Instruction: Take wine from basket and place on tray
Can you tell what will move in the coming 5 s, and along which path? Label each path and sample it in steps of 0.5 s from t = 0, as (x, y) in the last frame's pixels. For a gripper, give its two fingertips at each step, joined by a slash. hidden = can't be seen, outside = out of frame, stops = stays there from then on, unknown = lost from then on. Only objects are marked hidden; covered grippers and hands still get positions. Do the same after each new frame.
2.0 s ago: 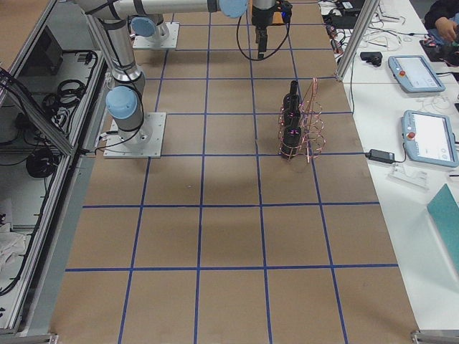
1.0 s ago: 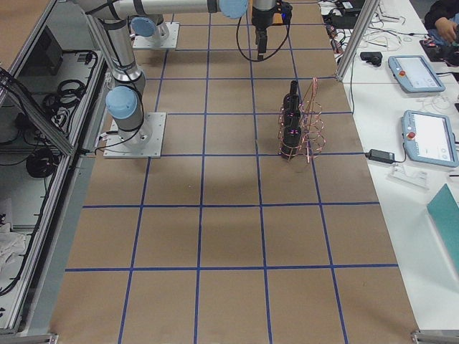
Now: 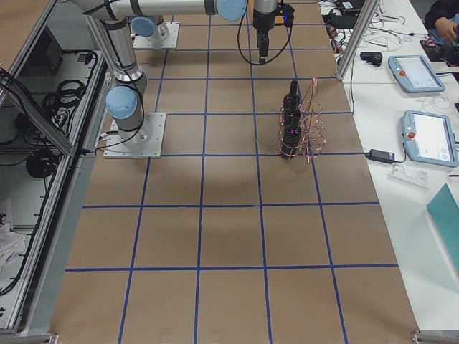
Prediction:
dark wine bottle: (291, 120) (291, 120) (291, 120) (291, 120) (291, 120) (291, 120) (291, 116) (291, 109) (277, 96) (265, 84) (262, 72)
robot's right gripper: (260, 50)/(262, 64) (267, 62)/(270, 78) (279, 76)/(284, 90) (286, 89)/(290, 102) (291, 96)/(295, 108) (292, 99)/(295, 107) (291, 100)/(293, 105) (290, 89)/(292, 95) (277, 69)/(278, 75) (265, 56)/(267, 62) (258, 43)/(260, 49)

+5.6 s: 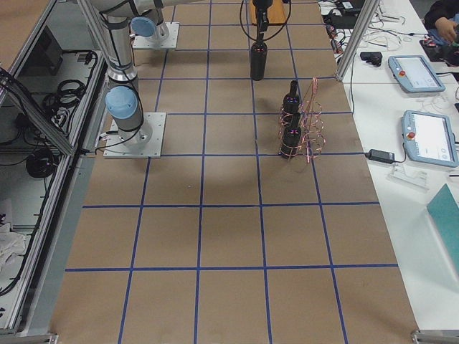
dark wine bottle: (258, 58) (251, 53) (244, 47) (239, 43) stops
robot's left gripper: outside outside outside outside outside outside outside outside outside outside/(240, 1) (243, 5)/(244, 14)
robot's right gripper: (259, 33)/(261, 38) (251, 27)/(252, 31) (242, 23)/(243, 27) (239, 23)/(240, 26) (239, 21)/(240, 25) (240, 22)/(240, 26) (239, 20)/(240, 25) (240, 13)/(240, 24) (248, 13)/(249, 25) (261, 29)/(263, 42) (264, 41)/(266, 55)

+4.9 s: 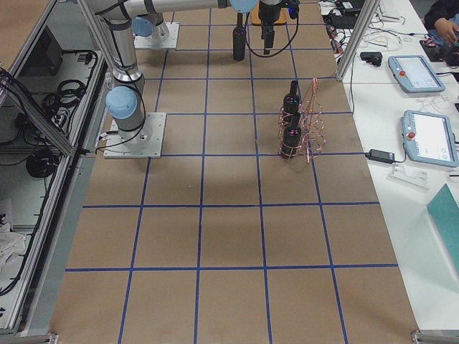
robot's left gripper: (242, 3)/(243, 12) (244, 13)/(245, 22) (242, 17)/(243, 25) (241, 21)/(242, 25) (241, 21)/(242, 24) (246, 7)/(246, 10) outside outside outside outside outside
robot's right gripper: (264, 40)/(266, 54) (257, 44)/(258, 58) (252, 46)/(254, 60) (252, 46)/(254, 60) (253, 46)/(255, 60) (255, 47)/(256, 61) (254, 47)/(255, 61) (253, 43)/(254, 57) stops

